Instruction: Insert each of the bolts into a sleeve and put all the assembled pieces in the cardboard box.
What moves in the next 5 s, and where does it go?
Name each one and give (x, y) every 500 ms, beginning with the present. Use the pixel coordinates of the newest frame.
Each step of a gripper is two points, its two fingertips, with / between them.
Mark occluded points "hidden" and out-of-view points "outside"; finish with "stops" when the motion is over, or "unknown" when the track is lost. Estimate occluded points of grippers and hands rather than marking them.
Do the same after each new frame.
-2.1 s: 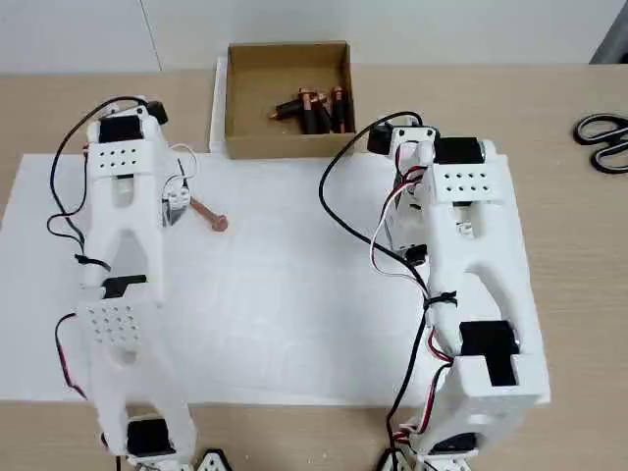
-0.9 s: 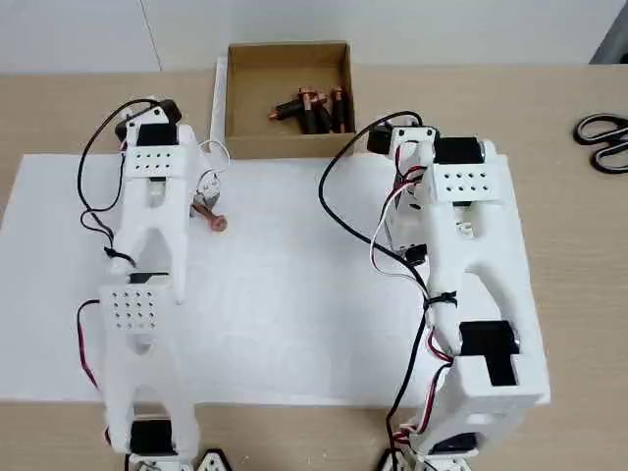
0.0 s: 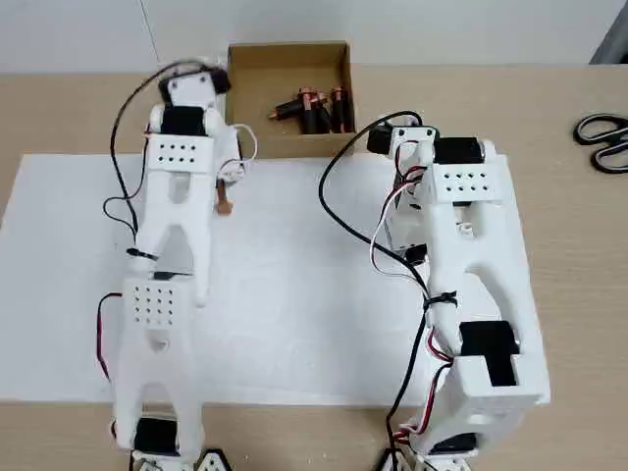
copper bolt: (222, 186) (218, 201) (213, 216) (210, 226) (209, 231) (211, 238) stops
left gripper: (215, 186)/(228, 184) (213, 199)/(221, 202) (210, 212)/(214, 220) (209, 220)/(210, 232) (207, 224)/(209, 243) (197, 220)/(209, 246) (171, 205)/(201, 215) (147, 213)/(187, 191) (168, 235)/(204, 202) (175, 240)/(205, 206) (182, 245)/(206, 210)

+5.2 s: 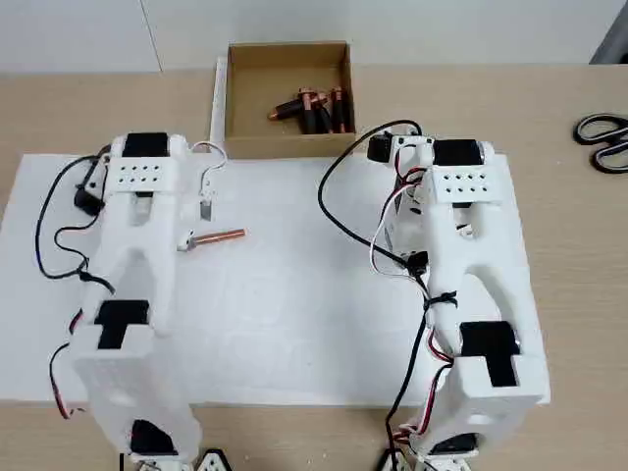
copper bolt: (211, 238) (211, 238) (211, 238) (211, 238) (210, 242) (207, 239) (192, 217) (188, 180) (227, 143) (251, 157) (230, 171)
black sleeve: (419, 261) (419, 261) (419, 261) (419, 261) (419, 261) (419, 261) (421, 252) (427, 239) (421, 247) (355, 275) hidden
left gripper: (185, 247)/(206, 212) (183, 253)/(199, 221) (185, 257)/(200, 227) (192, 257)/(207, 229) (194, 254)/(205, 234) (194, 241)/(202, 229) (181, 211)/(191, 203) (180, 172)/(193, 169) (218, 141)/(236, 141) (242, 151)/(260, 151) (221, 166)/(241, 164)
right gripper: (421, 270)/(417, 251) (421, 270)/(417, 251) (421, 270)/(417, 251) (421, 270)/(417, 251) (421, 270)/(417, 251) (421, 270)/(417, 251) (418, 257)/(423, 244) (417, 241)/(436, 235) (411, 252)/(431, 245) (344, 281)/(364, 271) (331, 295)/(350, 285)

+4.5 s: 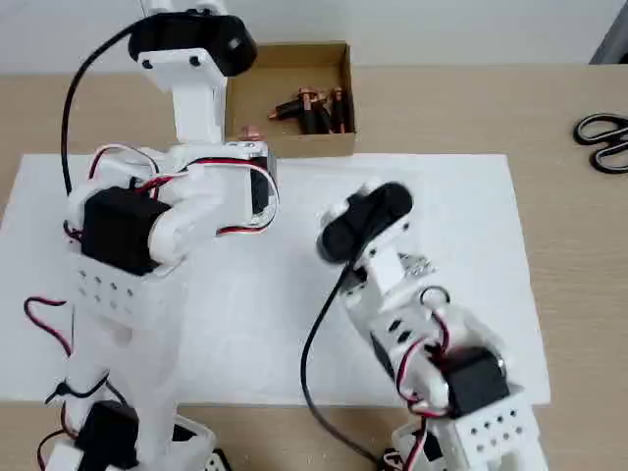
copper bolt: (251, 157) (230, 171) (289, 192) (312, 206) (313, 218) (313, 229) (320, 242) (318, 254) (320, 266) (321, 278) (326, 276)
left gripper: (242, 151)/(260, 151) (221, 166)/(241, 164) (281, 184)/(300, 185) (304, 198)/(323, 199) (305, 210)/(323, 210) (305, 221)/(324, 223) (312, 234)/(331, 236) (310, 246)/(329, 249) (311, 257)/(329, 260) (312, 267)/(329, 272) (287, 271)/(312, 276)
right gripper: (344, 281)/(364, 271) (331, 295)/(350, 285) (311, 298)/(330, 288) (306, 297)/(324, 288) (307, 297)/(326, 287) (309, 297)/(328, 287) (311, 297)/(330, 287) (311, 297)/(330, 288) (312, 298)/(331, 288) (313, 299)/(331, 289) (317, 288)/(336, 279)

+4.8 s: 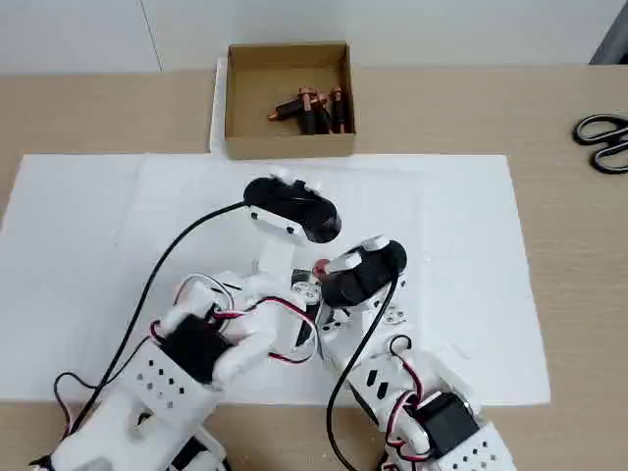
copper bolt: (322, 285) (333, 263) (344, 242) hidden hidden hidden hidden hidden hidden hidden hidden
black sleeve: hidden hidden (351, 239) hidden hidden hidden hidden (299, 136) stops
left gripper: (313, 274)/(330, 279) (248, 267)/(286, 271) (183, 260)/(241, 264) (157, 260)/(224, 265) (157, 264)/(223, 271) (157, 269)/(223, 278) (157, 269)/(223, 278) (155, 268)/(221, 275) (148, 270)/(217, 273) (141, 270)/(214, 270) (147, 249)/(215, 251)
right gripper: (313, 299)/(332, 289) (322, 272)/(342, 264) (332, 244)/(353, 238) (326, 207)/(347, 202) (311, 164)/(329, 159) (295, 121)/(311, 116) (304, 99)/(332, 94) (334, 40)/(376, 39) (386, 62)/(442, 61) (438, 207)/(498, 202) (427, 292)/(478, 284)

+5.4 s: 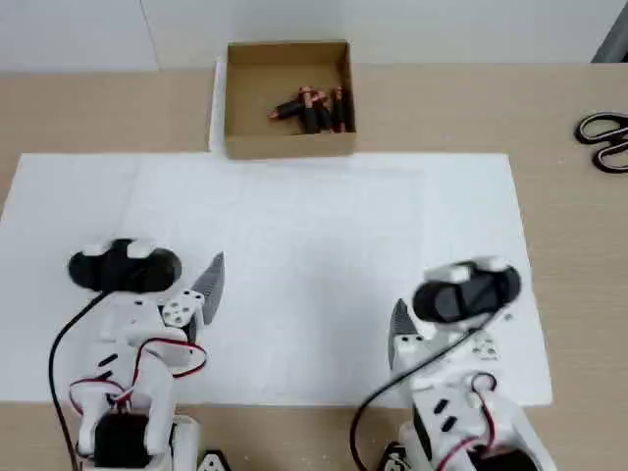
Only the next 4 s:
left gripper: (160, 249)/(223, 251) (168, 263)/(229, 267) (173, 273)/(233, 278) stops
right gripper: (400, 298)/(446, 288) (386, 300)/(431, 291) (380, 308)/(422, 298) stops

